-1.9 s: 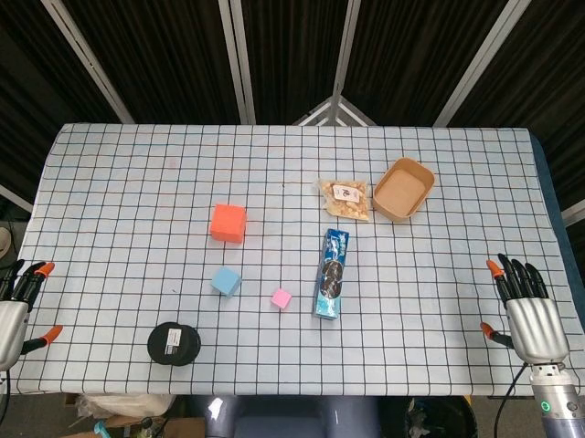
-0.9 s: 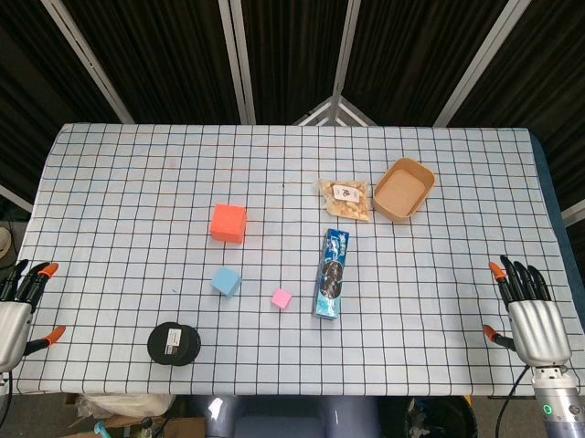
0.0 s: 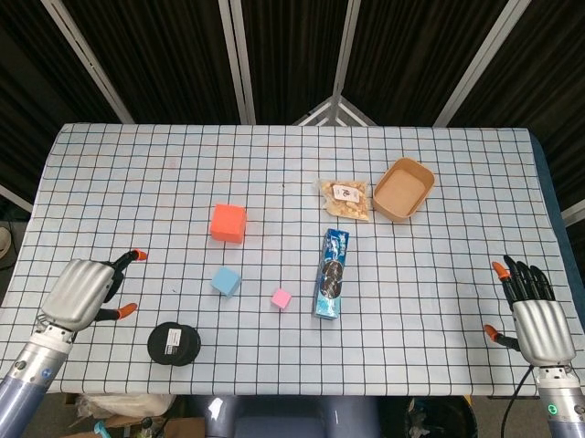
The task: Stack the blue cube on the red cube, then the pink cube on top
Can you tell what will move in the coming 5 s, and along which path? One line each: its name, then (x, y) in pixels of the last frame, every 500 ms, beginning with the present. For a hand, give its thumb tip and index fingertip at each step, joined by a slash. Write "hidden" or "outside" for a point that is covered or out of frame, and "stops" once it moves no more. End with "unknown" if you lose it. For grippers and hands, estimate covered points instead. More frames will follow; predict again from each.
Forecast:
left robot hand: (136, 306)/(145, 256) (182, 298)/(200, 251) (201, 302)/(221, 255) (203, 298)/(224, 253) (205, 298)/(227, 257) (211, 296)/(235, 258) (214, 296)/(237, 262) (217, 296)/(239, 264) stops

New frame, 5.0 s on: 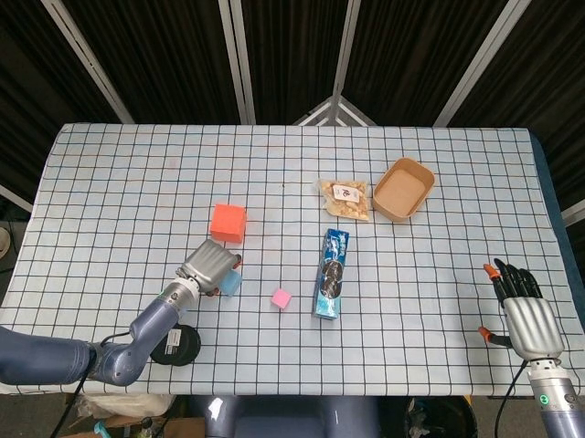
blue cube: (228, 281) (228, 281) (227, 282) (226, 280) (222, 261) (219, 233) (217, 221) (216, 215) (223, 213) stops
left robot hand: (217, 292)/(238, 266) (217, 292)/(237, 266) (216, 293)/(235, 267) (215, 291)/(234, 264) (212, 273)/(227, 243) (209, 247)/(219, 214) (206, 235)/(217, 203) (207, 227)/(216, 197) (213, 226)/(223, 195) stops
right robot hand: (479, 328)/(484, 265) (478, 329)/(483, 266) (477, 329)/(483, 266) (478, 330)/(483, 266) (480, 330)/(485, 266) (484, 328)/(492, 265) (491, 326)/(501, 263) (497, 323)/(509, 261) stops

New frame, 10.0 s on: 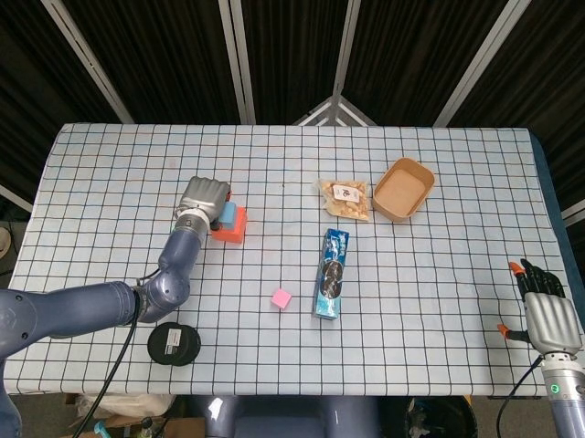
left robot hand: (217, 229)/(229, 196) (213, 227)/(226, 192) (214, 230)/(228, 192) (242, 254)/(260, 218) (254, 290)/(275, 260) (259, 306)/(283, 278) (263, 309)/(288, 282) (265, 312)/(291, 285) (266, 313)/(293, 287) stops

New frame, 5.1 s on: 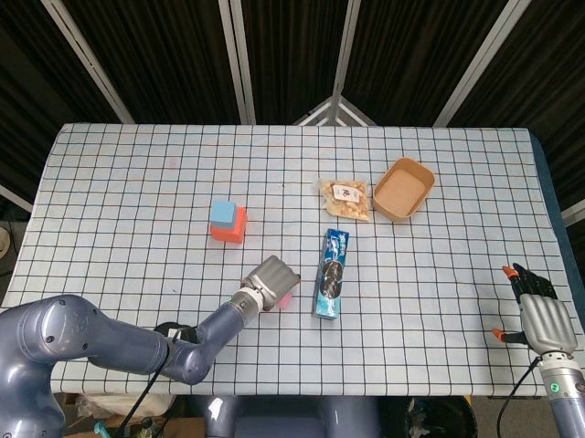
pink cube: (282, 298) (282, 298) (282, 298) (282, 298) (282, 299) (281, 299) (280, 289) (271, 252) (248, 222) (234, 211) (227, 209)
left robot hand: (269, 309)/(296, 285) (270, 310)/(295, 287) (269, 310)/(293, 287) (269, 309)/(290, 288) (270, 308)/(289, 289) (270, 308)/(288, 289) (268, 298)/(286, 278) (260, 263)/(277, 239) (239, 234)/(252, 208) (225, 223)/(237, 197) (218, 221)/(230, 195)

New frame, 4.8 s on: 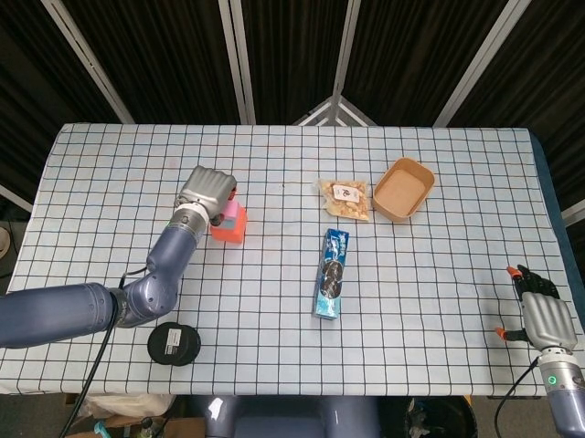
pink cube: (229, 209) (224, 208) (219, 208) stops
left robot hand: (220, 221)/(232, 195) (215, 220)/(227, 195) (210, 220)/(221, 194) (208, 219)/(219, 194) (211, 220)/(223, 193) (213, 222)/(228, 190) (209, 223)/(223, 190) (210, 223)/(224, 192) (210, 223)/(223, 193) stops

